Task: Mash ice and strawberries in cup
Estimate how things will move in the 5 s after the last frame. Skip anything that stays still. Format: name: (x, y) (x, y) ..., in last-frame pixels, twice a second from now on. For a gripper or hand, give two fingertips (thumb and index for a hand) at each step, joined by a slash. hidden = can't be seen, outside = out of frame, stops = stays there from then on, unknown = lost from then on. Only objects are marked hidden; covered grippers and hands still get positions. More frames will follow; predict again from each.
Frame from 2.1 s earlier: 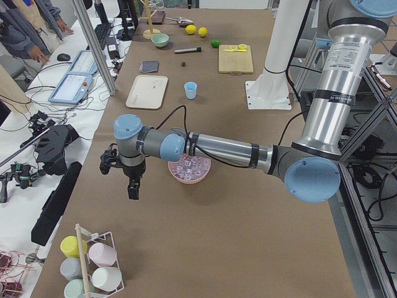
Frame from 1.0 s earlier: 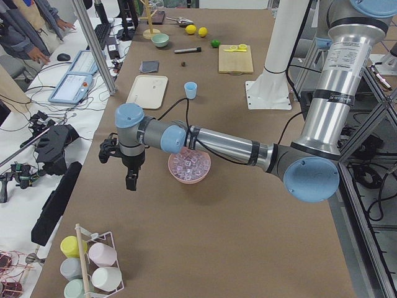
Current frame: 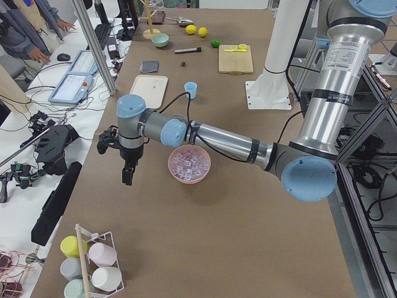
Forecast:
robot's left gripper: (129, 185)/(135, 167) (130, 181)/(136, 163) (132, 171)/(139, 154) (144, 162)/(153, 147) (158, 162)/(169, 148) (169, 159)/(181, 147) (179, 163)/(191, 152) (185, 165)/(196, 155) stops

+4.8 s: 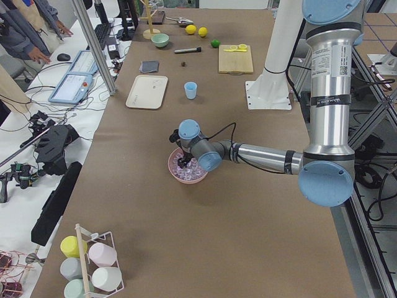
clear ice cube: (181, 165) (181, 163) (181, 161) (174, 154) (165, 145) (161, 126) (159, 110) (163, 97) (171, 85) (177, 81) (180, 82)
robot's left gripper: (185, 167)/(198, 156) (187, 167)/(196, 159) (189, 163)/(195, 157) (183, 159)/(189, 153) (172, 146)/(179, 140) (166, 124)/(172, 118) (167, 107)/(172, 100) (171, 93)/(176, 86) (176, 84)/(180, 78) (180, 82)/(184, 76) (182, 83)/(186, 77)

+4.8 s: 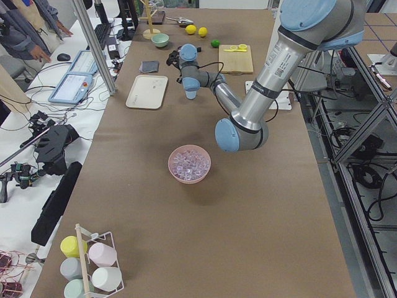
hand on the left: (47, 56)/(51, 61) (47, 56)/(51, 61) (47, 56)/(51, 61) (47, 56)/(51, 61) (47, 56)/(51, 61) (47, 55)/(51, 61) (48, 55)/(51, 61) (48, 51)/(51, 57) (49, 46)/(51, 53) (50, 42)/(50, 48) (48, 40)/(49, 46)
robot's left gripper: (181, 83)/(185, 77) (184, 84)/(188, 79) (188, 86)/(192, 80) (188, 86)/(192, 80) (186, 87)/(193, 78) (180, 87)/(189, 75) (166, 94)/(175, 82) (158, 111)/(170, 100) (158, 135)/(171, 125) (162, 152)/(176, 143) (170, 163)/(185, 156)

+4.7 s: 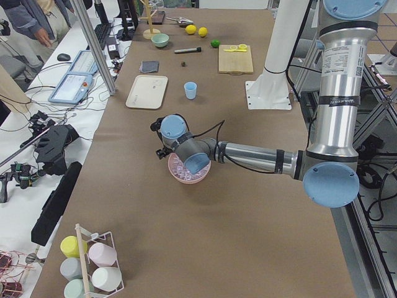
clear ice cube: (177, 172) (177, 172) (177, 172) (177, 172) (177, 172) (177, 172) (176, 171) (168, 153) (160, 135) (155, 118) (165, 106)
hand on the left: (50, 40)/(50, 47) (47, 40)/(48, 46) (44, 39)/(45, 46) (41, 39)/(42, 45) (42, 39)/(44, 45) (44, 39)/(45, 45) (46, 39)/(47, 45) outside outside outside outside
robot's left gripper: (164, 156)/(179, 147) (174, 168)/(189, 161) (183, 171)/(198, 165) (185, 170)/(198, 165) (185, 172)/(197, 167) (185, 174)/(197, 168) (188, 172)/(193, 170) (183, 165)/(188, 163) (171, 145)/(175, 143) (167, 117)/(171, 114) (176, 95)/(180, 92)

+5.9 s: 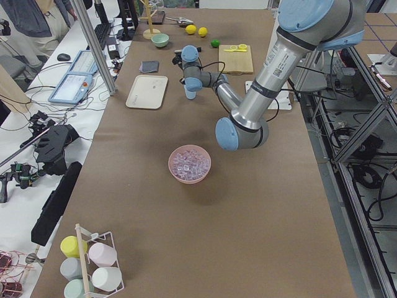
robot's left gripper: (187, 84)/(190, 81) (189, 84)/(192, 82) (188, 86)/(192, 82) (183, 86)/(194, 77) (172, 92)/(183, 82) (160, 102)/(171, 90) (149, 121)/(163, 109) (139, 144)/(154, 131) (142, 166)/(158, 151) (148, 172)/(163, 156) (148, 173)/(164, 157)
robot's right gripper: (196, 9)/(195, 5) (196, 9)/(195, 5) (196, 8)/(195, 4) (196, 8)/(195, 4) (196, 9)/(195, 5) (192, 11)/(191, 6) (184, 16)/(182, 11) (180, 27)/(177, 21) (181, 40)/(178, 33) (185, 48)/(182, 41) (187, 53)/(184, 46)

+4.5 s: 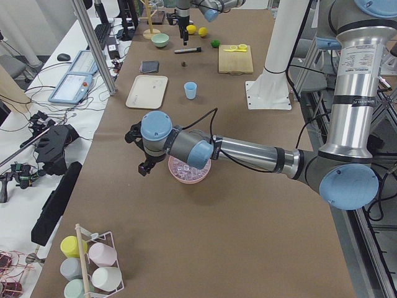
small dark strawberry: (184, 64) (184, 64) (184, 64) (184, 64) (184, 64) (184, 64) (184, 64) (183, 63) (180, 59) (175, 53) (172, 50)
robot's left gripper: (148, 172)/(163, 156) (148, 173)/(164, 157) (147, 170)/(163, 154) (147, 166)/(163, 151) (145, 163)/(161, 148) (144, 161)/(161, 146) (145, 160)/(162, 145) (145, 160)/(161, 145) (144, 160)/(161, 145) (146, 161)/(162, 146) (149, 162)/(165, 146)
robot's right gripper: (185, 48)/(182, 41) (187, 54)/(184, 46) (186, 59)/(184, 51) (180, 64)/(179, 56) (181, 67)/(180, 59) (182, 68)/(182, 61) (182, 68)/(182, 62) (183, 68)/(182, 64) (180, 65)/(180, 62) (174, 55)/(174, 53) (171, 54)/(170, 52)

